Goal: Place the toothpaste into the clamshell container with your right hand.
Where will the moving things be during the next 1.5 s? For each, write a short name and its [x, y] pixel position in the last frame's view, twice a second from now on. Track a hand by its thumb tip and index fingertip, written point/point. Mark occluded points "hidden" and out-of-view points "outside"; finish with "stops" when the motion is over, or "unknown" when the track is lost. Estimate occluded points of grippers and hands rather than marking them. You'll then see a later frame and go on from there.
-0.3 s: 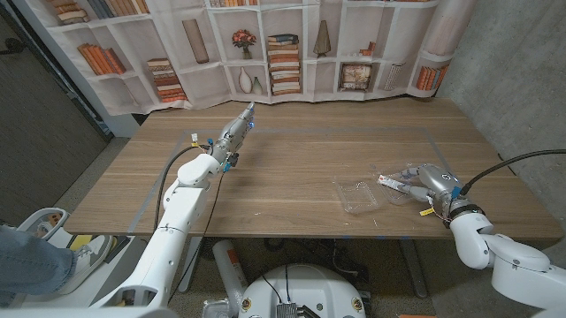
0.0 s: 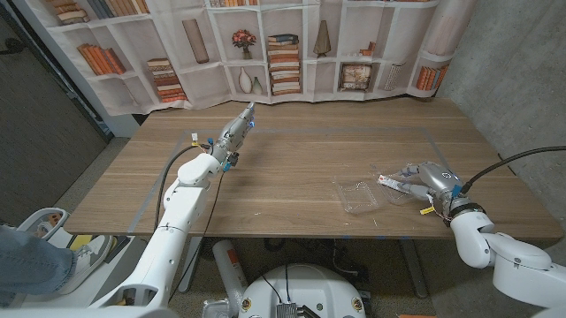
right robot hand: [399, 185]/[389, 176] [399, 181]/[396, 170] [396, 174]/[396, 162] [395, 167]/[395, 155]

